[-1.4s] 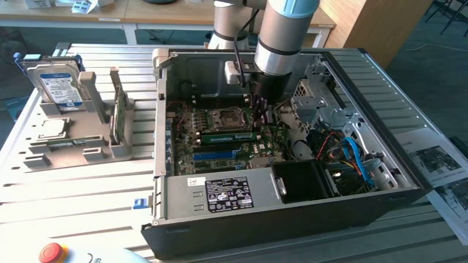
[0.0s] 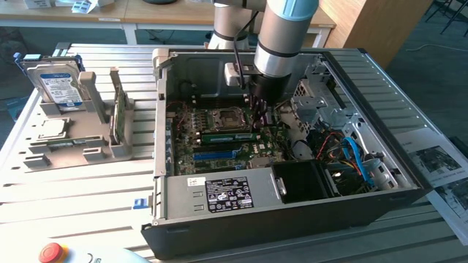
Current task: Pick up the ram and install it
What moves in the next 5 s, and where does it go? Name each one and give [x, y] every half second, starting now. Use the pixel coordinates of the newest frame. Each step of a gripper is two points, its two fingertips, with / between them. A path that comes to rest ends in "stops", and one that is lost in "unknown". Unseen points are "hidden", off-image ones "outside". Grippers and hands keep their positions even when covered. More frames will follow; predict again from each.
gripper: [253, 132]/[253, 132] [253, 132]/[253, 132] [253, 132]/[253, 132] [253, 132]/[253, 132] [253, 132]/[253, 132] [254, 131]/[254, 131] [254, 129]/[254, 129] [250, 128]/[250, 128] [243, 127]/[243, 127] [237, 127]/[237, 127] [232, 127]/[232, 127]

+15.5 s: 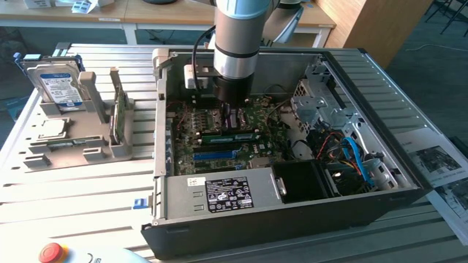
gripper: [224, 135]/[224, 135] [224, 135]/[224, 135] [224, 135]/[224, 135] [224, 134]/[224, 134] [224, 132]/[224, 132] [225, 129]/[225, 129] [225, 126]/[225, 126] [225, 123]/[225, 123] [226, 120]/[226, 120] [226, 116]/[226, 116] [227, 112]/[227, 112]

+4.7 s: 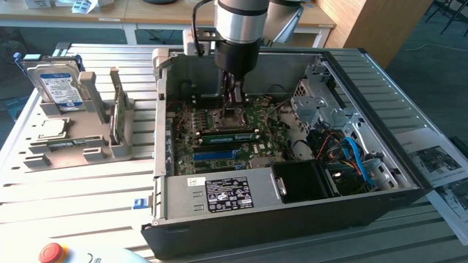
gripper: [227, 115]/[227, 115] [227, 111]/[227, 111] [228, 106]/[228, 106] [228, 102]/[228, 102] [229, 98]/[229, 98] [230, 93]/[230, 93] [230, 90]/[230, 90] [230, 89]/[230, 89] [230, 89]/[230, 89] [231, 89]/[231, 89] [235, 89]/[235, 89]

